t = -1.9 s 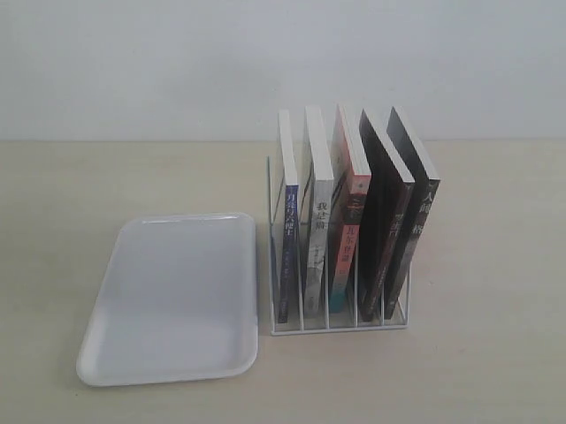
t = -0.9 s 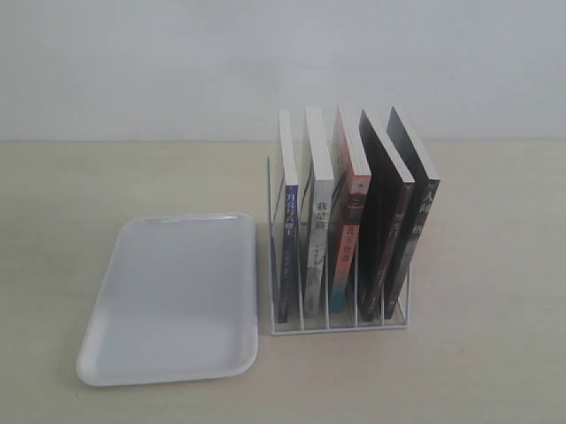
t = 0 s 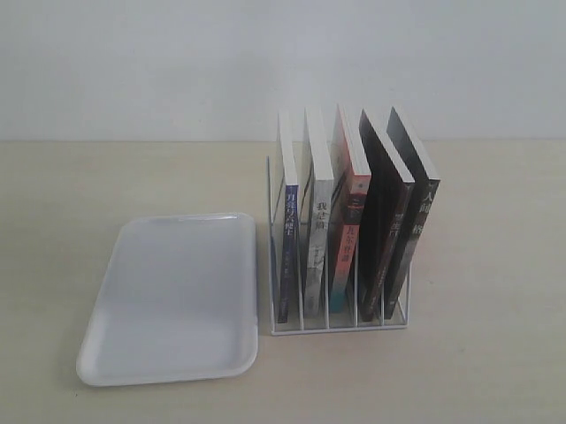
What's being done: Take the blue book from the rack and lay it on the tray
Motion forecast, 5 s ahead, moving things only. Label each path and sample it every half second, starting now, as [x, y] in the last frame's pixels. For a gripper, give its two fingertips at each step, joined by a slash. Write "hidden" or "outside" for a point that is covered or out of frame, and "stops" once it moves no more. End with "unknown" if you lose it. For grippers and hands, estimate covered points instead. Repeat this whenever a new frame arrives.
black book: [407, 212] [407, 212] [407, 212] [407, 212] [407, 212] [407, 212] [407, 212] [407, 212] [401, 210] [394, 197] [394, 165]
dark brown book: [382, 215] [382, 215] [382, 215] [382, 215] [382, 215] [382, 215] [378, 214] [372, 214] stops
black robot gripper: outside outside [287, 122]/[305, 125] [365, 90]/[390, 91] [409, 85]/[459, 85] [403, 114]/[482, 112] [396, 140]/[472, 137] [394, 166]/[446, 163] [398, 166]/[427, 165] [396, 150]/[415, 150] [391, 107]/[411, 107]

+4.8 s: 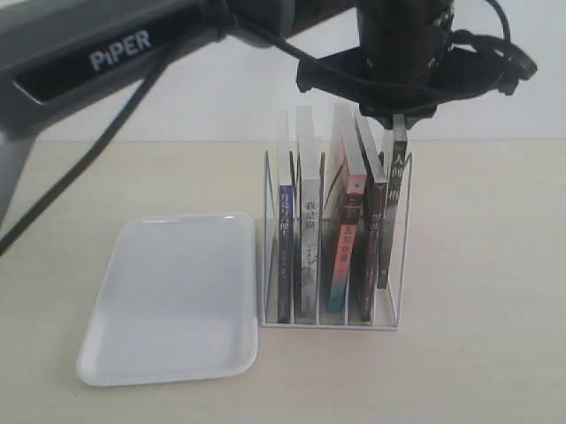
black book: [391, 179] [398, 144] [398, 164] [398, 190] [401, 209] [402, 217] stops
black robot gripper: [389, 128]/[408, 128] [394, 76]/[415, 74] [397, 102]/[418, 101] [396, 133]/[425, 134] [387, 142]/[441, 143] [377, 109]/[443, 113] [345, 94]/[408, 102] [304, 111]/[360, 122] [295, 139]/[334, 146] [297, 157]/[330, 163] [295, 166]/[337, 173]

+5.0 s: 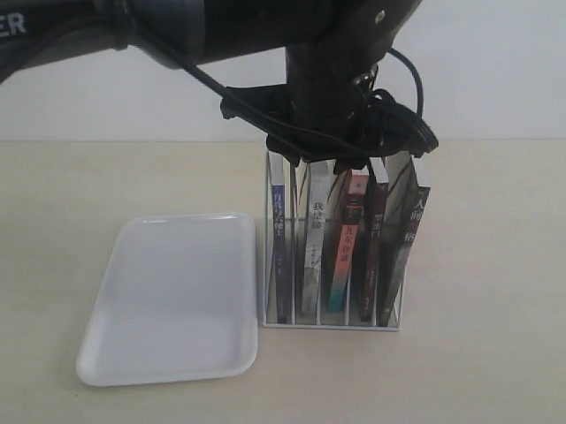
grey-white book: [314, 211] [314, 211] [315, 211] [315, 211] [308, 211] [306, 208] [304, 187] [305, 168] [310, 175] [314, 189] [317, 202]
dark brown book: [371, 214] [371, 214] [371, 214] [371, 214] [371, 214] [371, 214] [372, 214] [377, 214] [382, 215] stops
black robot gripper: [295, 166]/[337, 173] [297, 168]/[337, 175] [298, 171]/[336, 178] [299, 173]/[336, 180] [297, 181]/[324, 185] [296, 174]/[322, 178] [291, 127]/[320, 130] [296, 88]/[326, 91] [310, 94]/[337, 97] [313, 115]/[339, 119] [316, 135]/[341, 139]

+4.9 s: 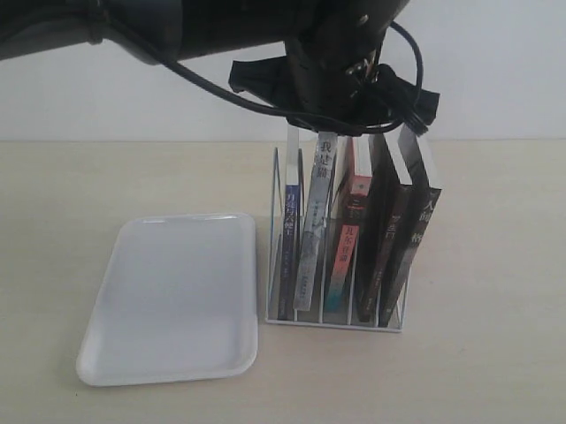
grey-white book: [317, 201] [317, 206] [314, 212] [310, 216] [305, 223] [305, 229] stops
white wire rack: [339, 238] [339, 238] [338, 238] [337, 241] [336, 248] [335, 254] stops
black robot gripper: [316, 132]/[341, 136] [315, 146]/[341, 149] [311, 163]/[336, 166] [303, 180]/[328, 184] [296, 193]/[322, 198] [294, 196]/[322, 202] [294, 192]/[326, 200] [288, 177]/[335, 188] [282, 152]/[328, 162] [273, 129]/[319, 138] [256, 129]/[306, 139]

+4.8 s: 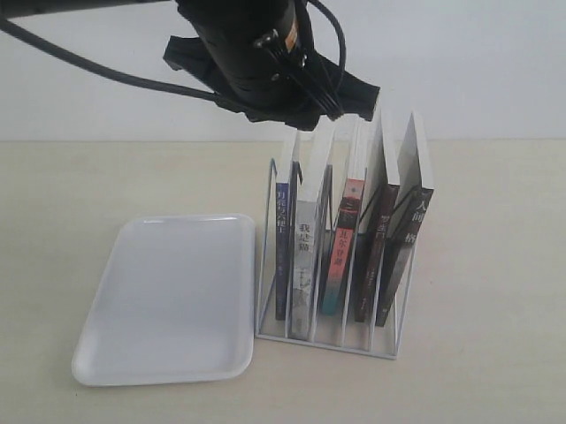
blue book: [287, 215] [287, 215] [286, 215] [283, 214] [280, 215] [279, 216] [279, 218] [279, 219] [278, 219] [275, 219] [257, 171]
black robot gripper: [255, 121]/[306, 130] [257, 141]/[306, 152] [258, 152]/[306, 163] [267, 157]/[300, 165] [274, 159]/[295, 163] [273, 156]/[295, 161] [272, 154]/[295, 158] [266, 164]/[295, 168] [261, 179]/[289, 183] [255, 181]/[280, 185] [229, 123]/[250, 129]

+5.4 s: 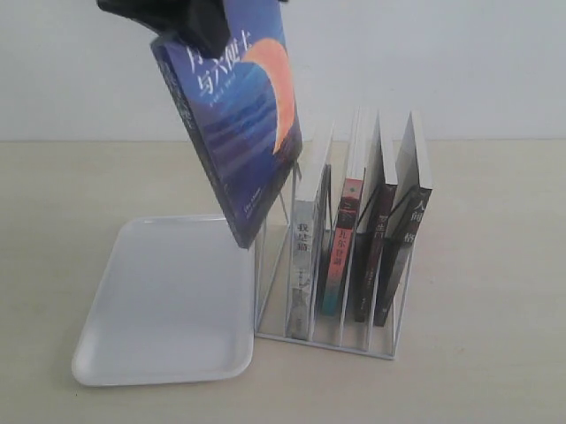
blue book: [235, 108] [172, 44] [108, 87] [100, 227] [118, 260] [139, 262] [160, 264] [163, 268] [160, 286] [167, 314] [167, 314]
white tray: [172, 299] [172, 299] [172, 299] [172, 299] [174, 299] [177, 299] [180, 299] [185, 300] stops
black robot gripper: [196, 49]/[215, 57] outside outside [58, 199]/[69, 210] [76, 198]/[85, 208] [98, 196]/[106, 206] [119, 195]/[126, 203] [122, 198]/[130, 207] [119, 194]/[126, 207] [101, 142]/[93, 161] [22, 86]/[19, 128]

